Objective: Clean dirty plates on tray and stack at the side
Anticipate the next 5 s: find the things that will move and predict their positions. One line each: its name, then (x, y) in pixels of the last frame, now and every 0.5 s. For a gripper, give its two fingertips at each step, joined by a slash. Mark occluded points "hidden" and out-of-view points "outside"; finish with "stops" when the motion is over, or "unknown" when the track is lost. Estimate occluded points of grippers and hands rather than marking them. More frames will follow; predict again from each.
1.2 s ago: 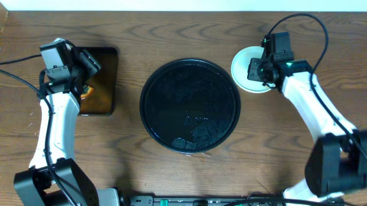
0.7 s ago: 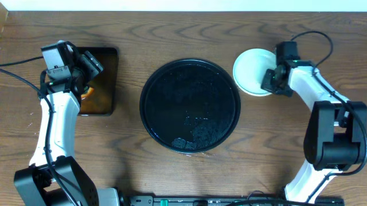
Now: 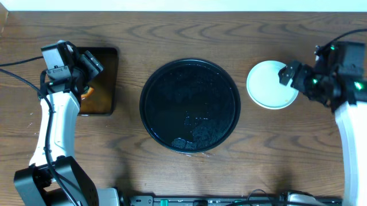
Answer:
robot's left gripper: (79, 74)/(95, 60) (79, 74)/(95, 60) (79, 74)/(95, 60) (79, 74)/(95, 60) (79, 74)/(95, 60) (79, 74)/(95, 60) (79, 74)/(95, 60) (79, 74)/(95, 60) (79, 74)/(95, 60) (65, 77)/(84, 63) (74, 108)/(93, 95)
robot's right gripper: (278, 74)/(305, 87) (244, 110)/(272, 112) (245, 115)/(273, 117) (240, 121)/(266, 114) (245, 132)/(272, 117) (252, 125)/(281, 113) (258, 123)/(289, 113) (270, 118)/(302, 116) stops

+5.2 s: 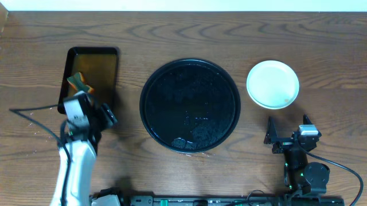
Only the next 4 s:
robot's left gripper: (89, 123)/(108, 112) (96, 136)/(116, 127) (98, 128)/(121, 123) (106, 119)/(129, 118) (107, 118)/(131, 117) stops

